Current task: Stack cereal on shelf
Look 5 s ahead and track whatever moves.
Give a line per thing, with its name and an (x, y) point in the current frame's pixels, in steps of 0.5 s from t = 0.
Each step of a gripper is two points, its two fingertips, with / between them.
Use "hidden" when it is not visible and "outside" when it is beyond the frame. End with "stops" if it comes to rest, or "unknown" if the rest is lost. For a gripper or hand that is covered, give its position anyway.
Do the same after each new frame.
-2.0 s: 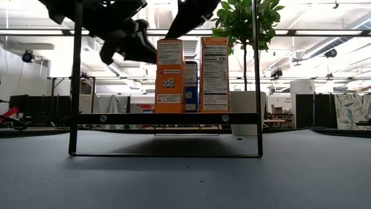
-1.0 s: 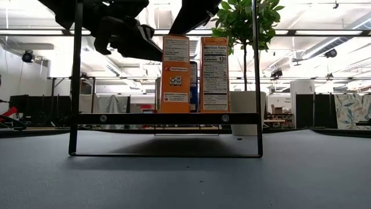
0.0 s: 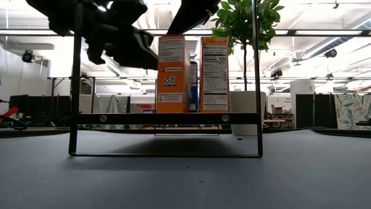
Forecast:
robot's left gripper: (166, 67)/(166, 67) (165, 74)/(165, 74) (163, 67)/(163, 67) (162, 67)/(162, 67) (146, 57)/(146, 57) (83, 48)/(83, 48) outside outside outside outside outside
robot's right gripper: (169, 38)/(169, 38) (169, 37)/(169, 38) (169, 36)/(169, 36) (169, 34)/(169, 34) (186, 17)/(186, 17) (194, 17)/(194, 17) (211, 1)/(211, 1) outside outside outside outside

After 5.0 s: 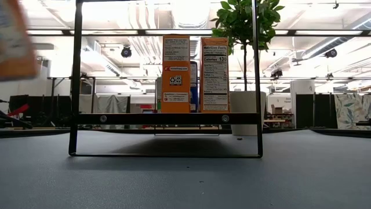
orange Mini-Wheats cereal box: (6, 37) (74, 31) (118, 50) (125, 66) (131, 71) (130, 74) stops
robot's left gripper: outside (72, 11)/(61, 6) (118, 27)/(104, 28) (125, 43)/(109, 44) (133, 47)/(117, 48) (138, 47)/(115, 49) (142, 31)/(120, 31) (106, 20)/(97, 20) (100, 53)/(100, 53) (117, 66)/(117, 67) (112, 73)/(112, 73)

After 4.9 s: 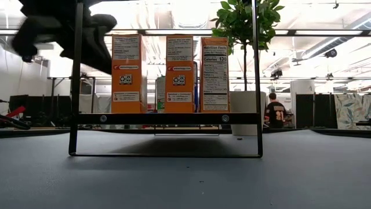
orange Mini-Wheats cereal box: (129, 75) (135, 75) (139, 75) (142, 76) stops
robot's left gripper: (117, 71)/(117, 71) (129, 66)/(129, 66) (114, 75)/(114, 75) (125, 77)/(125, 77) (127, 81)/(127, 81) (125, 82)/(125, 82) (129, 56)/(129, 56) (129, 47)/(129, 47) (130, 46)/(130, 46) stops

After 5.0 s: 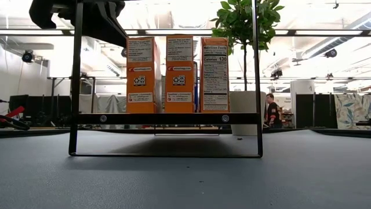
blue cereal box: hidden hidden (364, 32) hidden (166, 1) (168, 47) (170, 82) (170, 85) stops
robot's left gripper: (130, 45)/(130, 45) (131, 42)/(131, 42) (128, 20)/(128, 20) outside outside outside outside (119, 0)/(119, 0) (119, 1)/(119, 1) (119, 27)/(119, 27) (134, 54)/(134, 54)
robot's right gripper: outside outside outside outside outside (164, 24)/(166, 25) (161, 57)/(163, 57) (159, 63)/(161, 62) (158, 63)/(161, 63) (165, 27)/(167, 29) (193, 22)/(193, 22)

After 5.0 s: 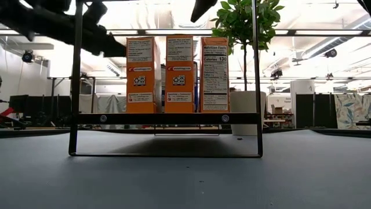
robot's left gripper: (134, 54)/(134, 54) (147, 62)/(147, 62) (160, 70)/(160, 70) (163, 60)/(163, 60) (164, 69)/(164, 69) (165, 61)/(165, 61) (155, 53)/(155, 53) (158, 60)/(158, 60) (159, 56)/(159, 56) (157, 65)/(157, 65) (146, 59)/(146, 59)
robot's right gripper: (193, 22)/(193, 22) (206, 23)/(206, 23) (216, 25)/(216, 25) (216, 26)/(216, 26) (217, 27)/(217, 27) (217, 28)/(217, 28) (217, 31)/(217, 31) (214, 33)/(214, 33) (212, 35)/(212, 35) stops

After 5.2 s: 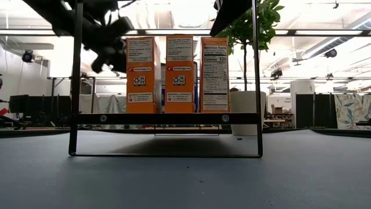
robot's left gripper: (143, 75)/(143, 75) (155, 85)/(155, 85) (151, 91)/(151, 91) (153, 87)/(153, 87) (152, 90)/(152, 90) (145, 63)/(145, 63) (138, 29)/(138, 29) stops
robot's right gripper: (211, 35)/(211, 35) (211, 35)/(211, 35) (211, 35)/(211, 35) (211, 35)/(211, 35) (211, 35)/(211, 35) (211, 26)/(211, 26) (214, 49)/(214, 49) (212, 56)/(212, 56) (214, 62)/(214, 62) (215, 63)/(215, 63) (208, 55)/(208, 55)

